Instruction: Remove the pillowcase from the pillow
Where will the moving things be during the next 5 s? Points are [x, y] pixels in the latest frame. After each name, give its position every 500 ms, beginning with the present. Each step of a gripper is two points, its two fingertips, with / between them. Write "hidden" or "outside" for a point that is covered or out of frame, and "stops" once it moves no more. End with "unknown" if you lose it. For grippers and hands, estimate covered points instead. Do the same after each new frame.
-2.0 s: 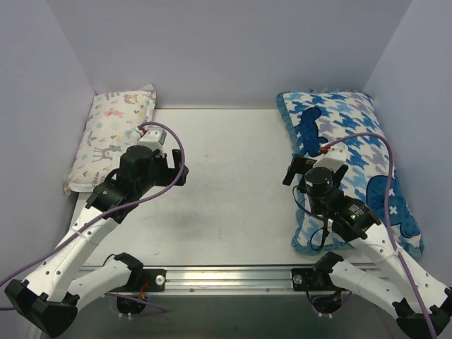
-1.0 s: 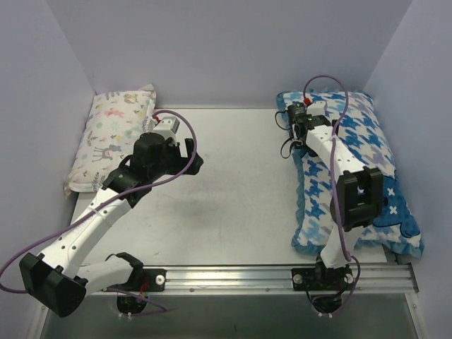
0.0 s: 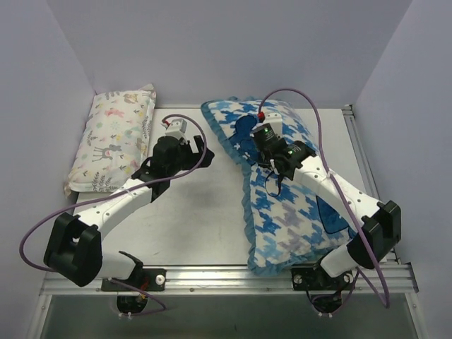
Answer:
blue and white ruffled pillowcase: [284, 185] [279, 190] [278, 191] [271, 193] [256, 199] [263, 165] [258, 164] [261, 179] [259, 178] [261, 176] [266, 169]
robot's left gripper: [192, 155]/[213, 153] [197, 155]/[216, 153] [196, 157]/[213, 153] [204, 150]/[204, 150] [188, 147]/[188, 147] [215, 124]/[215, 124] [210, 132]/[210, 132] [207, 153]/[212, 151] [188, 145]/[207, 138] [193, 168]/[214, 160] [192, 181]/[192, 181]
robot's right gripper: [268, 157]/[268, 157] [253, 168]/[254, 168] [251, 170]/[251, 170] [250, 168]/[250, 167] [248, 170]/[248, 170] [260, 127]/[263, 128] [252, 99]/[273, 105] [224, 170]/[248, 164] [228, 164]/[228, 164] [227, 158]/[227, 158] [244, 147]/[244, 147]

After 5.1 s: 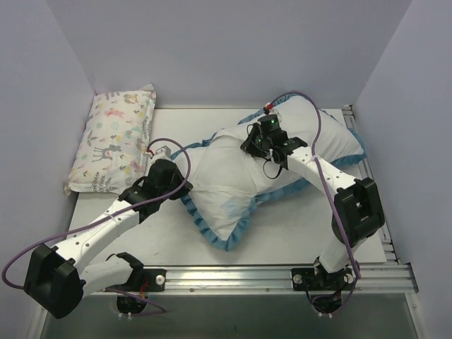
robot's left gripper: [190, 186]/[190, 186] [196, 194]/[196, 194] [196, 193]/[196, 193] [195, 192]/[195, 192] [191, 178]/[206, 172] [197, 191]/[211, 184] [200, 193]/[200, 193] [198, 199]/[198, 199] [200, 204]/[200, 204] [205, 204]/[205, 204] [202, 213]/[202, 213]
robot's right gripper: [244, 147]/[245, 147] [231, 155]/[250, 154] [207, 187]/[228, 173] [223, 179]/[223, 179] [221, 171]/[222, 171] [218, 167]/[219, 166] [218, 166]/[219, 166] [225, 161]/[226, 161] [228, 159]/[229, 159] [237, 144]/[238, 145] [239, 136]/[239, 136]

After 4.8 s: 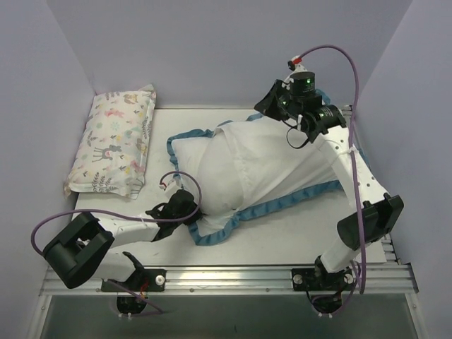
plain white inner pillow: [267, 161] [267, 161] [267, 162] [267, 162] [270, 155] [271, 153] [274, 155] [277, 155] [277, 155] [278, 153] [277, 151]
robot's left gripper: [203, 211]/[203, 211] [198, 214]/[198, 214] [196, 215]/[196, 215] [193, 213]/[193, 213] [202, 202]/[202, 202] [207, 203]/[207, 203] [199, 199]/[205, 196] [195, 183]/[213, 179] [192, 171]/[192, 171] [192, 174]/[192, 174] [182, 158]/[197, 148]
robot's right gripper: [255, 108]/[255, 108] [217, 191]/[230, 184] [201, 207]/[222, 192] [215, 192]/[215, 191] [228, 170]/[229, 170] [232, 159]/[233, 159] [251, 199]/[252, 199] [250, 196]/[251, 196] [256, 191]/[257, 191] [273, 190]/[274, 190] [256, 185]/[257, 185]

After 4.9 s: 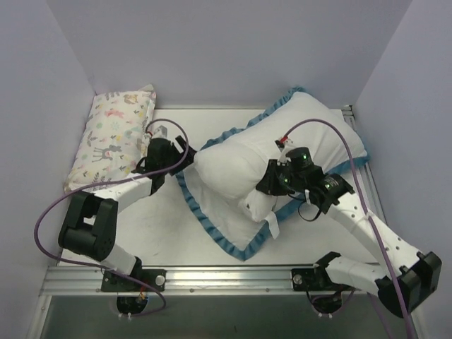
blue and white ruffled pillowcase: [273, 168] [268, 162] [263, 162] [261, 162] [261, 161] [261, 160] [254, 160] [242, 160] [250, 162] [254, 161] [271, 157]
plain white inner pillow: [278, 152] [267, 149] [260, 151] [258, 152] [257, 152] [257, 152] [250, 150] [238, 149] [244, 152] [246, 150] [241, 146]
robot's left gripper: [185, 163]/[199, 153] [183, 155]/[202, 145] [189, 183]/[207, 172] [196, 179]/[212, 169] [204, 167]/[204, 167] [194, 170]/[194, 170] [191, 171]/[192, 170] [166, 159]/[167, 159] [181, 171]/[182, 171] [183, 171]/[184, 171] [174, 161]/[175, 160]
robot's right gripper: [259, 186]/[259, 186] [227, 161]/[228, 162] [205, 163]/[206, 163] [203, 161]/[204, 161] [202, 162]/[207, 162] [242, 149]/[263, 149] [274, 159]/[274, 159] [305, 149]/[308, 150] [246, 158]/[264, 159] [261, 156]/[261, 156] [305, 151]/[305, 151]

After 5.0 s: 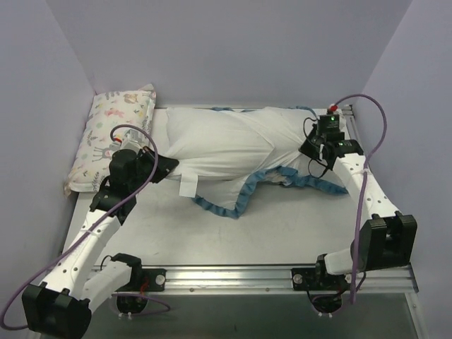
blue and white ruffled pillowcase: [272, 157] [265, 161] [263, 162] [268, 163] [273, 163] [275, 163] [275, 168] [273, 176] [270, 179] [268, 179] [264, 174]
plain white inner pillow: [242, 145] [239, 156] [240, 160] [244, 165] [249, 168] [251, 170] [247, 175] [235, 177] [230, 177] [228, 174] [220, 164]
robot's left gripper: [174, 161]/[175, 160] [178, 184]/[178, 184] [150, 173]/[167, 162] [185, 162]/[206, 152] [204, 175]/[204, 175] [210, 177]/[211, 177] [209, 180]/[209, 180] [193, 180]/[193, 180] [179, 169]/[179, 169] [181, 161]/[181, 161] [173, 140]/[173, 140]
robot's right gripper: [303, 150]/[303, 150] [301, 158]/[302, 158] [286, 153]/[303, 156] [251, 169]/[253, 169] [246, 177]/[251, 177] [223, 135]/[246, 128] [241, 135]/[242, 135] [278, 133]/[278, 133] [264, 124]/[285, 126] [255, 179]/[279, 175] [282, 169]/[282, 169]

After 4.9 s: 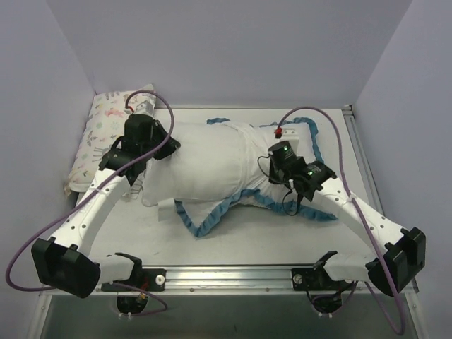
blue and white ruffled pillowcase: [263, 174] [268, 175] [271, 178] [270, 181] [271, 181] [271, 183] [273, 189] [274, 192] [269, 188] [266, 185] [268, 183]
plain white inner pillow: [220, 164] [216, 166] [215, 171] [218, 177] [218, 177] [218, 184] [217, 188] [220, 181] [219, 175] [218, 172] [216, 172]
robot's left gripper: [177, 143]/[177, 143] [157, 138]/[157, 138] [160, 148]/[179, 141] [208, 153]/[233, 157] [228, 171]/[228, 171] [228, 175]/[228, 175] [220, 182]/[220, 182] [206, 167]/[206, 167] [212, 153]/[212, 153] [214, 151]/[214, 151] [214, 150]/[214, 150]
robot's right gripper: [274, 173]/[274, 173] [303, 162]/[303, 163] [283, 185]/[284, 185] [280, 192]/[280, 192] [269, 183]/[284, 184] [236, 144]/[257, 141] [270, 139]/[270, 139] [283, 132]/[286, 133] [269, 152]/[292, 153] [229, 217]/[252, 207] [235, 201]/[240, 200]

